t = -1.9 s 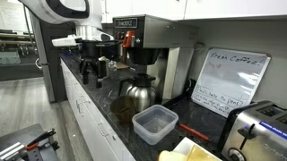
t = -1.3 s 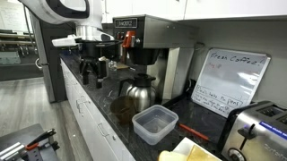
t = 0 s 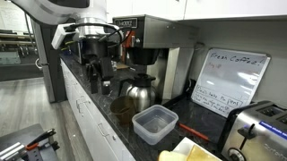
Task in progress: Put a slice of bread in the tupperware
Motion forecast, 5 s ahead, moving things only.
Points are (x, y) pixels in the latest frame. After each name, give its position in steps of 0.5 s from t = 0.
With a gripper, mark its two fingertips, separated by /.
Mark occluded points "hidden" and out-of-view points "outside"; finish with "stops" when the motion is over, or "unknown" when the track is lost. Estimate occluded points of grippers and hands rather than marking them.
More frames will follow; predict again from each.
gripper: (108, 93)/(96, 93) (118, 107)/(109, 109) (126, 136)/(122, 133) (125, 133)/(122, 130) (136, 132)/(127, 133) (146, 134)/(131, 135) (146, 135)/(132, 135) (143, 147)/(129, 144) outside outside outside

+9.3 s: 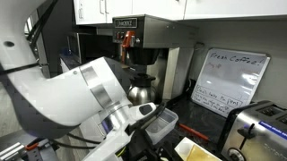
white bread slice: (174, 158) (174, 158) (174, 158) (174, 158) (174, 158) (175, 158) (176, 158) (177, 158) (180, 157) (181, 150) (180, 143)
toasted bread slice: (201, 157) (201, 157) (201, 157) (201, 157) (201, 157) (201, 157) (201, 157) (202, 157) (204, 157) (203, 154) (200, 151)

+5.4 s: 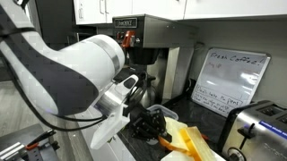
white bread slice: (180, 137) (180, 137) (184, 134) (188, 132) (195, 126) (203, 120) (198, 112) (175, 103) (158, 92) (156, 105) (156, 106)
toasted bread slice: (199, 148) (201, 148) (208, 149) (212, 152) hidden hidden hidden hidden hidden hidden hidden
gripper: (169, 140)/(165, 142) (169, 140)/(165, 142) (173, 138)/(168, 140) (174, 136)/(169, 139) (182, 135)/(177, 138) (196, 128)/(191, 132) (185, 110)/(181, 114) (167, 103)/(164, 107) (154, 93)/(151, 97) (153, 106)/(150, 109) (160, 103)/(157, 107)

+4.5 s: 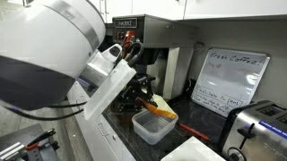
white bread slice: (156, 106) (156, 106) (157, 106) (158, 108) (156, 113) (155, 118) (153, 120) (154, 119) (156, 116) (155, 116) (153, 124)
gripper: (154, 106)/(151, 109) (160, 104)/(157, 107) (157, 106)/(154, 109) (157, 110)/(154, 113) (158, 115)/(155, 118) (161, 118)/(154, 124) (167, 114)/(150, 128) (171, 113)/(152, 128) (177, 106)/(160, 122) (178, 104)/(161, 121) (184, 101)/(166, 120)

